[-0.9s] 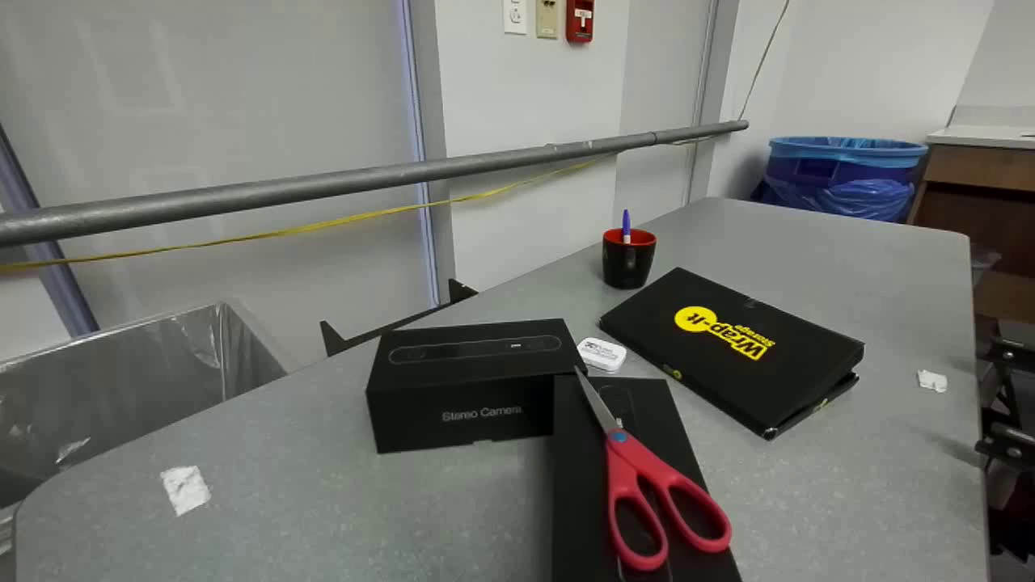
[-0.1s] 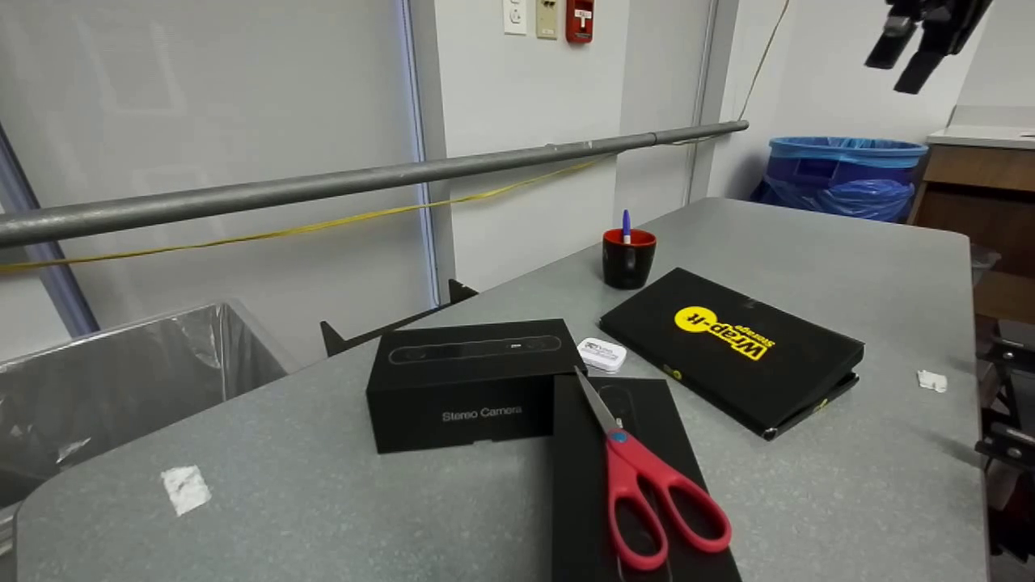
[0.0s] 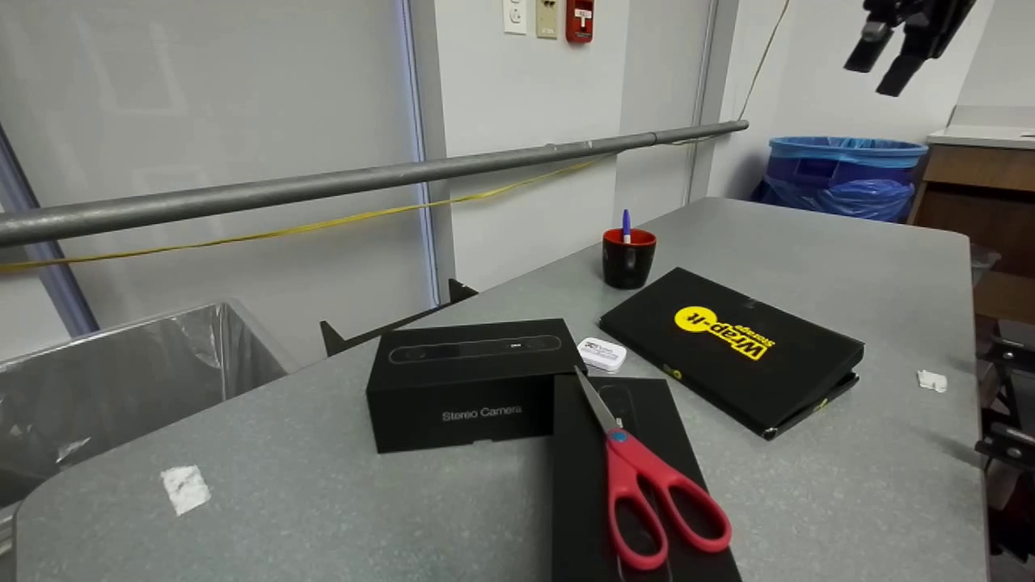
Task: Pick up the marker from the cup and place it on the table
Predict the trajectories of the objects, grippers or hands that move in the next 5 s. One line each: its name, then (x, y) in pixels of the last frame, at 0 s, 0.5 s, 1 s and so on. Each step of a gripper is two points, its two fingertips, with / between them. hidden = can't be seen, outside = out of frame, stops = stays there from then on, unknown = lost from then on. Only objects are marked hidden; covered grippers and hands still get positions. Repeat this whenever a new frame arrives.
white marker with blue cap: (627, 244) (627, 244) (627, 244) (627, 244) (627, 244) (627, 244) (625, 244) (659, 224) (699, 200) (735, 181) (723, 222)
gripper: (883, 92)/(853, 71) (825, 102)/(787, 82) (794, 112)/(752, 95) (706, 183)/(659, 173) (666, 210)/(620, 203) (646, 217)/(603, 212) (625, 223)/(609, 222) (617, 220)/(613, 220) (628, 162)/(623, 161) (735, 161)/(730, 160) (740, 224)/(735, 224)

